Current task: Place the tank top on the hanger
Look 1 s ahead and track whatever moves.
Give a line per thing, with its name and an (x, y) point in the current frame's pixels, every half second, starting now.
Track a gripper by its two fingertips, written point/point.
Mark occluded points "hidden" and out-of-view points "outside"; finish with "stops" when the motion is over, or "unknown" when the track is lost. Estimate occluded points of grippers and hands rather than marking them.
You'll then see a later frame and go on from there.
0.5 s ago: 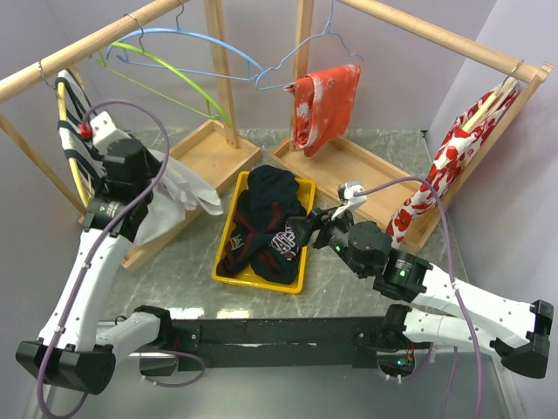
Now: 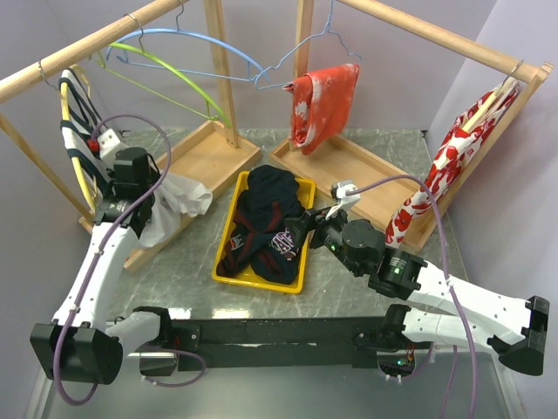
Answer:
white tank top with navy trim: (129, 175) (116, 170) (106, 164)
robot's left gripper: (148, 171)/(148, 171) (165, 192)/(190, 176) (210, 218)/(237, 212)

